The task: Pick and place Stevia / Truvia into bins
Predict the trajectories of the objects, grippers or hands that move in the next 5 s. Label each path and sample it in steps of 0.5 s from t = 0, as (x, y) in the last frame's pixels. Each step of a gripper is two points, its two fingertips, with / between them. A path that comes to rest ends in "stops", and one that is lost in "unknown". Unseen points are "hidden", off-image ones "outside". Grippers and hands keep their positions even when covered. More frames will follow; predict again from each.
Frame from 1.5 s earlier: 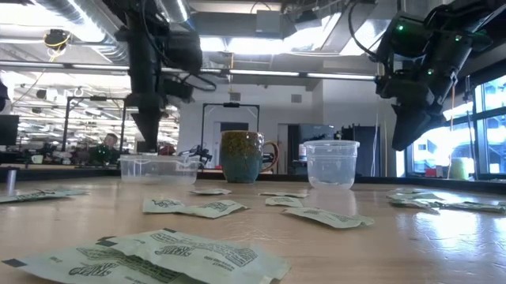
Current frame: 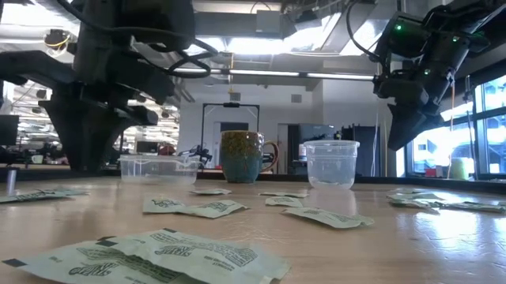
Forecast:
green sweetener packet: (62, 192) (64, 192) (66, 191) (84, 179) (114, 160) (143, 141) (156, 144) (157, 161) (158, 179) stops
robot's left gripper: (94, 169)/(82, 167) (81, 189)/(68, 188) (82, 196)/(77, 196) (80, 197)/(71, 198) (82, 191)/(82, 191) (150, 129)/(150, 129) (170, 139)/(170, 139) (163, 161)/(163, 162) (154, 142)/(151, 141) (136, 128)/(129, 126) (99, 145)/(91, 144)

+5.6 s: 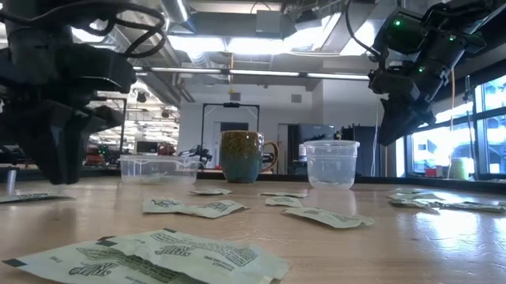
green sweetener packet: (28, 197) (32, 196) (76, 173) (121, 151) (153, 140) (166, 148) (159, 169) (157, 177) stops
robot's left gripper: (76, 179)/(66, 180) (64, 202)/(58, 203) (65, 191)/(65, 191) (121, 140)/(121, 140) (170, 126)/(170, 126) (170, 141)/(170, 141) (165, 152)/(166, 153) stops
robot's right gripper: (378, 142)/(382, 144) (378, 142)/(382, 144) (378, 142)/(382, 144) (378, 142)/(382, 144) (379, 142)/(382, 144) (379, 143)/(383, 145) (388, 149)/(392, 151) (410, 177)/(414, 178) (405, 176)/(410, 176) (408, 191)/(412, 190) (413, 194)/(413, 194)

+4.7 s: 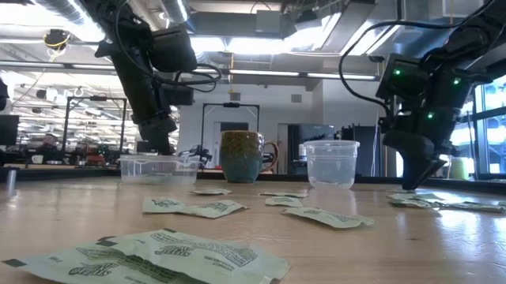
green sweetener packet: (406, 191) (402, 188) (399, 186) (374, 149) (321, 80) (300, 63) (283, 56) (277, 53) (277, 52) (275, 51) (268, 64)
robot's left gripper: (165, 151)/(166, 153) (165, 151)/(166, 153) (166, 152)/(166, 154) (179, 150)/(178, 153) (240, 101)/(237, 106) (262, 61)/(260, 68) (265, 50)/(262, 57) (267, 41)/(264, 48) (269, 35)/(266, 42) (267, 39)/(267, 40) (264, 48)/(264, 48)
robot's right gripper: (411, 195)/(415, 195) (412, 193)/(412, 193) (403, 183)/(403, 183) (377, 152)/(377, 152) (317, 81)/(317, 81) (301, 72)/(301, 72) (286, 70)/(286, 70) (281, 67)/(281, 67) (279, 63)/(279, 63) (278, 59)/(278, 59) (284, 68)/(284, 72)

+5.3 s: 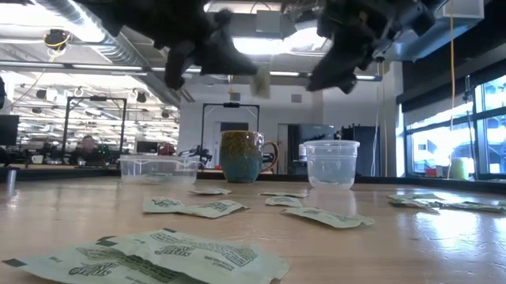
green sweetener packet: (260, 82) (198, 129) (163, 152) (170, 163) (177, 174) stops
green sweetener packet: (210, 192) (210, 192) (210, 192) (210, 192) (210, 192) (210, 192) (212, 190) (211, 188) (190, 143) (169, 144) (167, 156)
robot's left gripper: (255, 70)/(255, 70) (198, 120)/(198, 120) (167, 143)/(167, 143) (180, 134)/(180, 136) (194, 129)/(191, 129) (204, 156)/(198, 157) (204, 188)/(199, 190) (197, 194)/(196, 194) (191, 139)/(191, 139) (170, 139)/(170, 139) (164, 166)/(164, 166)
robot's right gripper: (311, 80)/(310, 90) (339, 111)/(338, 118) (342, 118)/(342, 124) (344, 121)/(344, 126) (343, 121)/(343, 126) (341, 119)/(341, 125) stops

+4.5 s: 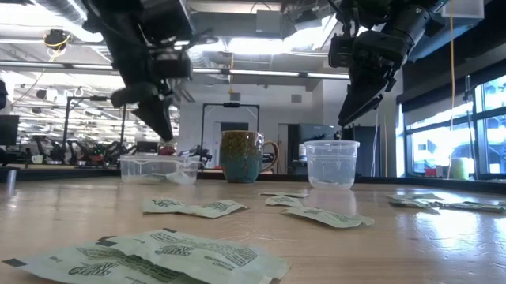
green sweetener packet: (169, 144) (167, 156) (166, 168) (164, 175) stops
green sweetener packet: (284, 194) (284, 194) (284, 194) (284, 194) (284, 194) (285, 194) (288, 193) (282, 188) (240, 169) (198, 150) (172, 155)
robot's left gripper: (170, 139)/(170, 139) (164, 166)/(164, 166) (181, 149)/(181, 150) (240, 131)/(238, 131) (266, 161)/(264, 162) (275, 171)/(272, 172) (274, 192)/(272, 193) (271, 194)/(271, 194) (232, 142)/(232, 142) (185, 131)/(185, 131) (166, 151)/(166, 151)

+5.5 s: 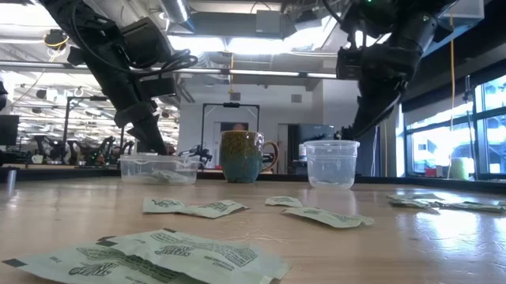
green sweetener packet: (415, 197) (415, 197) (416, 197) (416, 198) (408, 187) (322, 110) (277, 62) (268, 49) (265, 43) (262, 43) (257, 67)
robot's left gripper: (164, 153)/(164, 154) (174, 135)/(175, 135) (177, 131)/(177, 131) (177, 131)/(177, 131) (177, 131)/(178, 131) (203, 95)/(201, 94) (232, 67)/(226, 66) (264, 64)/(259, 63) (265, 46)/(257, 44) (264, 48)/(262, 47) (262, 49)/(262, 49)
robot's right gripper: (354, 133)/(354, 138) (386, 142)/(385, 145) (393, 181)/(390, 180) (401, 203)/(399, 201) (392, 186)/(392, 186) (300, 93)/(300, 93) (268, 39)/(268, 39) (260, 32)/(259, 32) (261, 29)/(261, 30) (259, 25)/(259, 26) (261, 24)/(258, 28)

